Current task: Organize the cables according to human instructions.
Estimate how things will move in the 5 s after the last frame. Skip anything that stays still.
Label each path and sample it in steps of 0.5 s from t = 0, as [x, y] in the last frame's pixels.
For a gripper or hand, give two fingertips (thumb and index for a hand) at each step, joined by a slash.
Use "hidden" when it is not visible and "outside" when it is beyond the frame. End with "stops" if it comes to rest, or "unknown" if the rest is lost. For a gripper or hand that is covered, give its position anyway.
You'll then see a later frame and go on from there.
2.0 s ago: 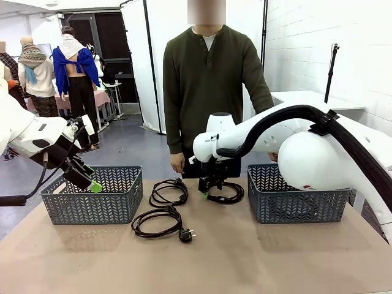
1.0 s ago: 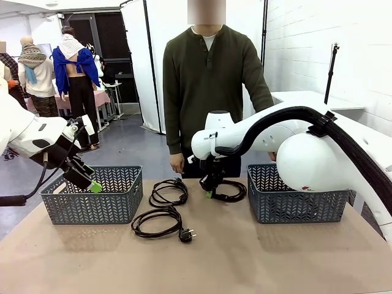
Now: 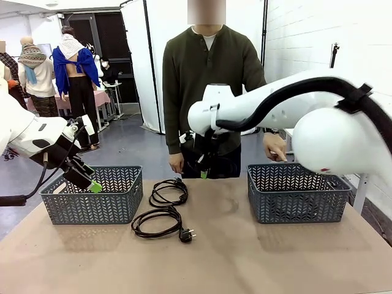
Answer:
coiled black power cable: [217, 167] [228, 162] [239, 160] [242, 162] [250, 162] [272, 162] [294, 162] [294, 164] [292, 166] [292, 188] [292, 206]
hand on the right: [271, 157]/[285, 160] [254, 161]/[261, 164] [241, 164]/[243, 167] stops
robot's right gripper: [206, 176]/[204, 178] [221, 170]/[220, 172] [245, 170]/[245, 171] [246, 171]/[246, 172] [249, 170]/[250, 171] [275, 169]/[276, 170] [300, 173]/[301, 174] [300, 175]/[301, 177] [298, 177]/[299, 179] [296, 173]/[301, 180] [296, 167]/[303, 177]

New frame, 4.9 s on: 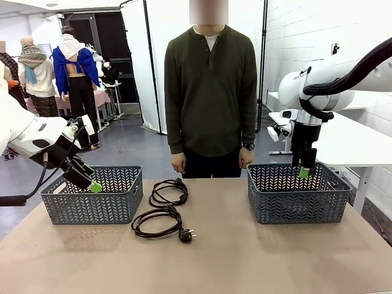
hand on the left: [184, 169]/[183, 172] [184, 169]/[183, 172] [184, 170]/[183, 173] [184, 169]/[182, 172] [183, 167]/[180, 171] [183, 166]/[179, 170] [187, 166]/[184, 170] [192, 167]/[189, 171] [194, 167]/[192, 170] [192, 167]/[190, 170] [190, 167]/[187, 169]
hand on the right: [240, 165]/[242, 168] [240, 165]/[242, 168] [240, 165]/[241, 168] [239, 165]/[241, 168] [239, 165]/[241, 168] [239, 165]/[241, 168] [254, 163]/[259, 166] [273, 160]/[280, 164] [282, 159]/[290, 163] stops
robot's right gripper: [296, 167]/[303, 177] [297, 167]/[304, 178] [296, 167]/[304, 178] [288, 163]/[293, 174] [276, 164]/[272, 174] [264, 175]/[255, 188] [252, 181]/[242, 197] stops

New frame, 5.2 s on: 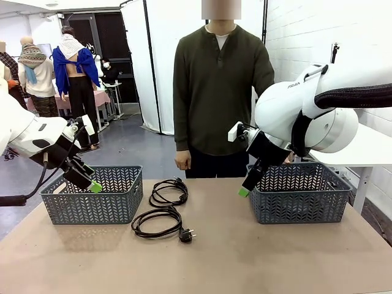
hand on the left: [189, 167]/[186, 169] [181, 167]/[178, 170] [181, 166]/[178, 168] [182, 165]/[179, 168] [182, 165]/[179, 168] [182, 165]/[179, 168] [182, 165]/[179, 168] outside outside outside outside
robot's right gripper: [252, 180]/[241, 195] [234, 178]/[217, 190] [218, 183]/[194, 191] [212, 188]/[188, 195] [212, 186]/[187, 193] [210, 189]/[185, 195] [203, 197]/[176, 201] [201, 201]/[174, 205] [197, 203]/[170, 206] [196, 202]/[170, 206] [197, 206]/[171, 209]

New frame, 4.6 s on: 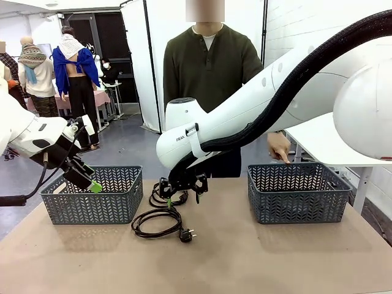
robot's right gripper: [196, 202]/[170, 206] [198, 208]/[172, 211] [198, 214]/[172, 214] [197, 217]/[171, 217] [198, 218]/[173, 217] [199, 221]/[174, 220] [201, 222]/[176, 221] [201, 224]/[176, 223] [200, 226]/[177, 225] [191, 227]/[181, 227] [188, 226]/[184, 226]

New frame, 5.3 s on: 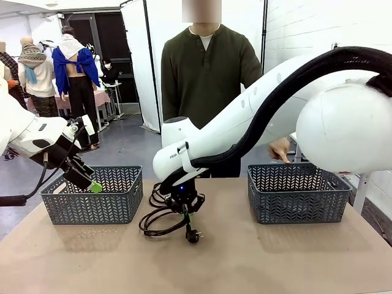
coiled black power cable: [169, 222] [187, 204] [201, 191] [206, 189] [207, 188] [230, 171] [262, 156] [292, 157] [295, 160] [290, 161] [285, 163]
hand on the right: [277, 159]/[290, 164] [272, 159]/[284, 161] [257, 161]/[265, 162] [240, 164]/[242, 166] stops
robot's right gripper: [189, 221]/[185, 221] [200, 200]/[196, 200] [215, 178]/[212, 179] [217, 176]/[214, 178] [217, 176]/[214, 178] [237, 158]/[235, 160] [264, 143]/[263, 144] [292, 143]/[292, 145] [295, 148]/[294, 149] [292, 148]/[292, 150] [285, 149]/[285, 151]

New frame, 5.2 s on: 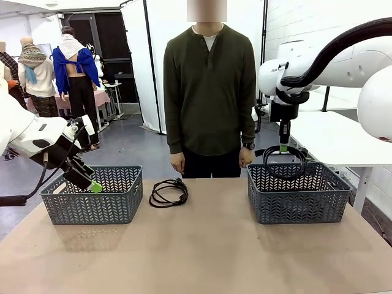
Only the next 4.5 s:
coiled black power cable: [284, 163] [285, 166] [285, 173] [287, 191] [287, 198] stops
robot's right gripper: [284, 149]/[284, 151] [284, 153]/[284, 155] [284, 153]/[284, 156] [286, 150]/[286, 157] [288, 147]/[289, 156] [289, 147]/[289, 156] [289, 147]/[289, 156] [280, 146]/[275, 154] [273, 157]/[264, 167] [261, 181]/[250, 194]

